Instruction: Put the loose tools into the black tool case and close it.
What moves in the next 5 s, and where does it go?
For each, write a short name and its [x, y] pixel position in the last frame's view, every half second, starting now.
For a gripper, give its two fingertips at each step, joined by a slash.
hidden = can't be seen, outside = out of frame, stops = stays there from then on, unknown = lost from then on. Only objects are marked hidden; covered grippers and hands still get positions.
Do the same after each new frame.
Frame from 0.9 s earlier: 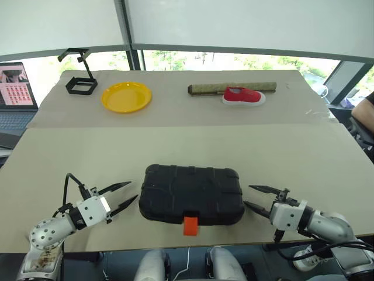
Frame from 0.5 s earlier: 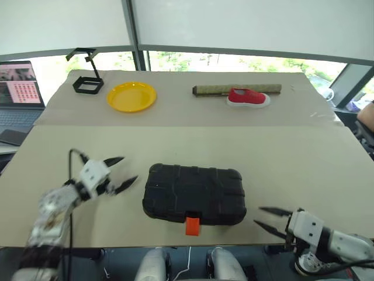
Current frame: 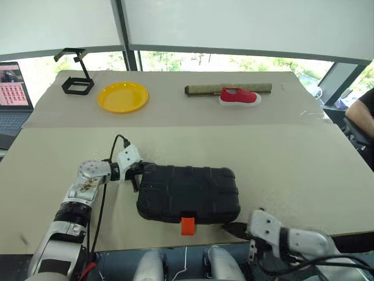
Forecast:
black tool case with orange latch: [189, 194] [185, 179] [185, 175] stops
left gripper: [155, 164]/[153, 168] [142, 180]/[141, 184] [147, 151]/[146, 154] [179, 154]/[178, 156] [191, 166]/[190, 168] [196, 170]/[195, 172] stops
right gripper: [223, 225]/[221, 227] [216, 182]/[215, 184] [225, 187]/[225, 189] [224, 196]/[223, 198] [220, 199]/[220, 200] [218, 195]/[218, 197] [214, 189]/[213, 191] [213, 196]/[212, 198] [208, 192]/[207, 194] [210, 187]/[209, 190] [218, 180]/[204, 197]

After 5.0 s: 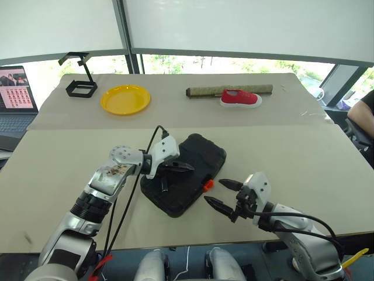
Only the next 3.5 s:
right gripper: [218, 180]/[204, 197] [215, 194]/[212, 197] [210, 185]/[210, 187] [208, 186]/[207, 188] [205, 187]/[204, 189] [203, 188]/[203, 189] stops

